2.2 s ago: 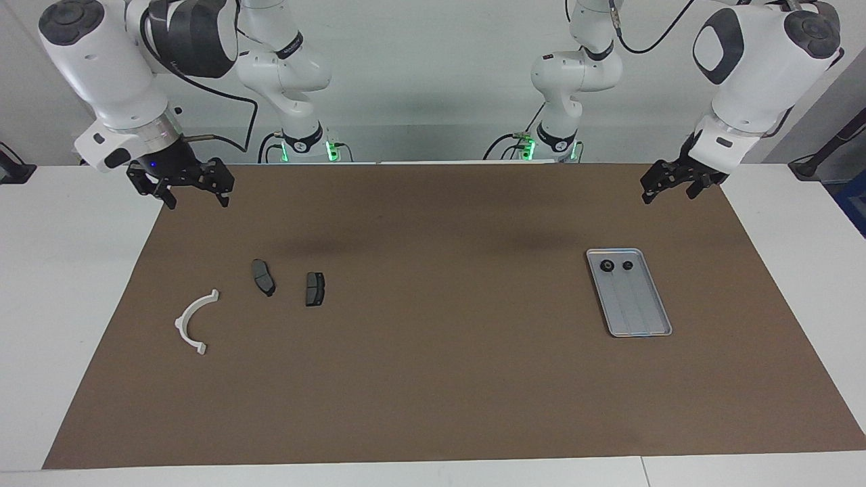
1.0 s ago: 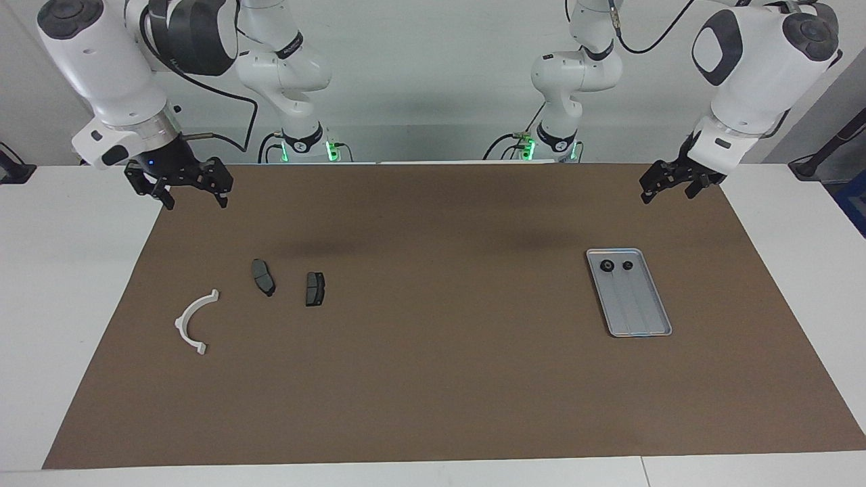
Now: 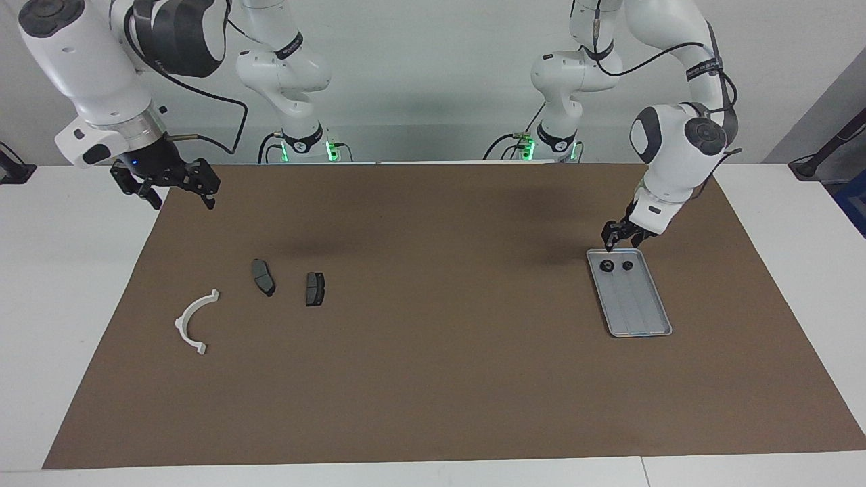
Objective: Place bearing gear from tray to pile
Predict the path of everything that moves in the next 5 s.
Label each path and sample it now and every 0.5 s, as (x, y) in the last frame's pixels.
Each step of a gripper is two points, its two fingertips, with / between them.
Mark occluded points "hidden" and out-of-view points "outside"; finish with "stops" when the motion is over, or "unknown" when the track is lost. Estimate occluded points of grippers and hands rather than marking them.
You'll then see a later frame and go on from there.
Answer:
larger black bearing gear: (606, 265) (606, 265) (606, 265) (606, 265) (606, 265) (596, 267) (556, 268) (498, 270) (430, 273) (416, 272) (417, 279)
robot's left gripper: (611, 249)/(635, 245) (604, 262)/(624, 258) (602, 268)/(622, 263) (600, 270)/(619, 265) (603, 270)/(615, 267) (605, 270)/(617, 267) (555, 272)/(567, 267) (475, 275)/(487, 269) (424, 277)/(435, 271) (410, 280)/(422, 273) (413, 284)/(424, 277)

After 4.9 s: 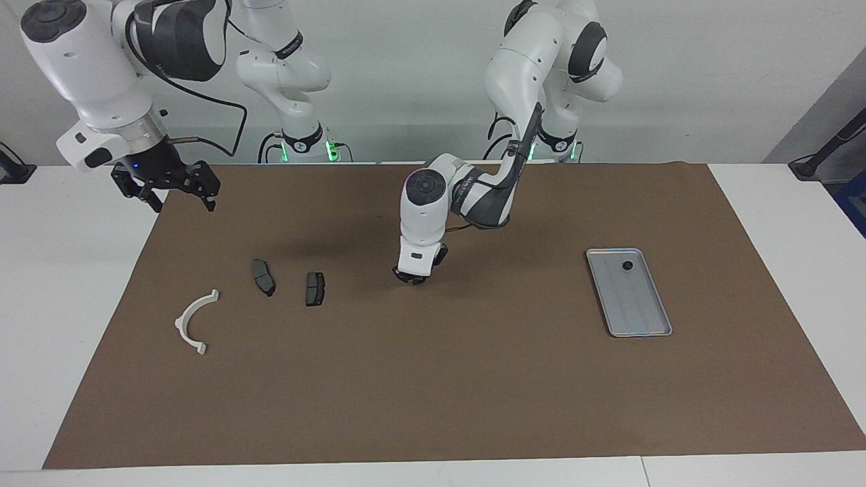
robot's left gripper: (413, 283)/(424, 277) (414, 284)/(425, 278) (411, 287)/(428, 276) (429, 297)/(456, 275) (456, 294)/(481, 270) (499, 299)/(524, 275) (545, 269)/(577, 256) (598, 263)/(629, 260) (622, 263)/(647, 263) stops
robot's right gripper: (160, 208)/(209, 207) (162, 211)/(211, 210) (163, 215)/(212, 214) (180, 229)/(229, 228) (265, 276)/(311, 276) (347, 280)/(390, 280) (382, 271)/(423, 271) (399, 270)/(436, 269) (408, 272)/(444, 271) (406, 277)/(442, 276) (402, 282)/(438, 281)

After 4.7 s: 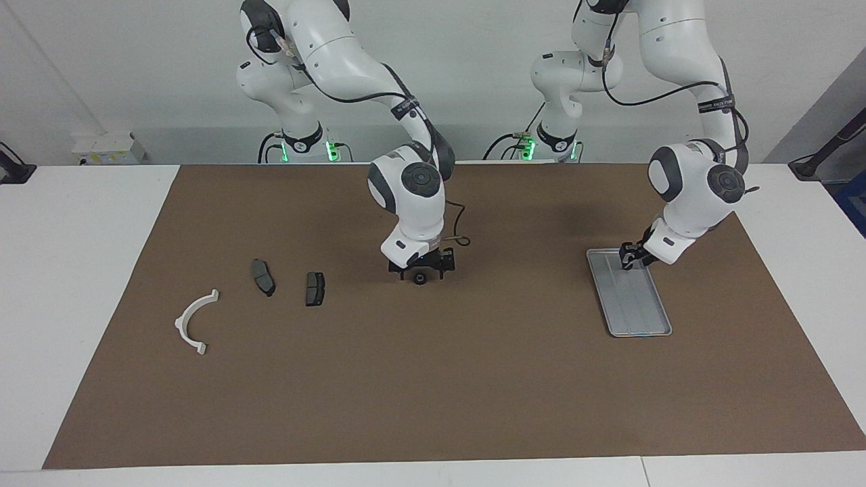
larger black bearing gear: (419, 279) (419, 279) (419, 279) (385, 286) (327, 300) (289, 310) (251, 320) (242, 324) stops
smaller black bearing gear: (628, 265) (628, 265) (628, 265) (628, 266) (595, 271) (529, 276) (462, 282) (433, 287) stops
robot's left gripper: (626, 266)/(645, 264) (622, 266)/(639, 263) (621, 266)/(638, 263) (626, 265)/(634, 264) (604, 272)/(612, 270) (530, 271)/(538, 267) (447, 282)/(455, 277) (428, 290)/(436, 286) (428, 294)/(435, 290) (427, 294)/(434, 290) (420, 297)/(449, 280)
robot's right gripper: (403, 279)/(438, 279) (404, 283)/(437, 282) (415, 283)/(429, 283) (393, 289)/(407, 289) (277, 311)/(295, 309) (208, 327)/(225, 323) (228, 332)/(244, 328) (235, 331)/(250, 327) (238, 334)/(252, 330) (232, 335)/(258, 328) (236, 327)/(271, 319)

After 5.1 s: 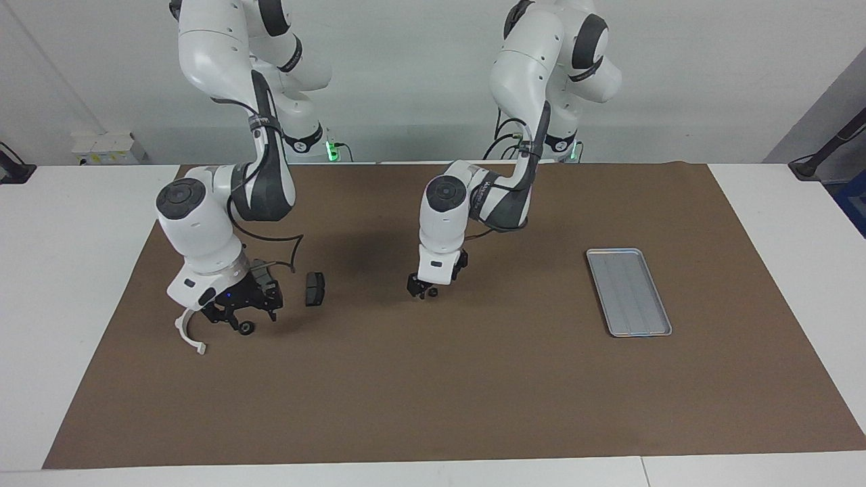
smaller black bearing gear: (433, 292) (433, 292) (433, 292) (433, 292) (433, 292) (433, 292) (433, 292) (383, 310) (272, 329) (278, 327) (281, 327)
robot's left gripper: (429, 297)/(458, 278) (520, 276)/(548, 254) (613, 229)/(644, 213) (653, 180)/(687, 171) (653, 185)/(687, 177) (652, 195)/(691, 187) (648, 201)/(687, 194) stops
robot's right gripper: (240, 324)/(276, 317) (300, 308)/(334, 303) (389, 270)/(422, 269) (415, 284)/(445, 282) (417, 291)/(446, 288) (420, 293)/(448, 291) (430, 295)/(441, 294) (377, 314)/(387, 313) (268, 330)/(280, 328) (275, 330)/(285, 328) (280, 329)/(290, 327)

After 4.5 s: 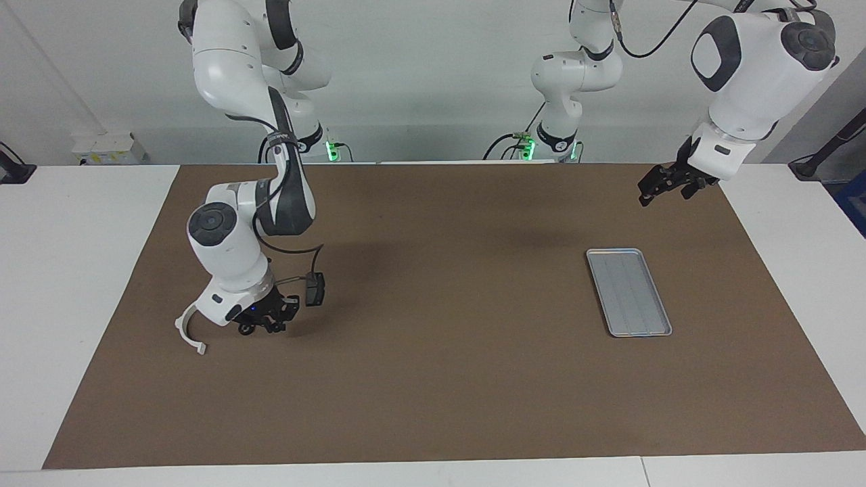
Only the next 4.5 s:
robot's right gripper: (273, 330)/(284, 328) (280, 329)/(290, 328) (278, 329)/(291, 326) (270, 311)/(305, 306) (248, 277)/(285, 273) (208, 231)/(258, 228) (194, 207)/(246, 205) (191, 197)/(243, 195) (169, 193)/(218, 196) (171, 191)/(220, 194)

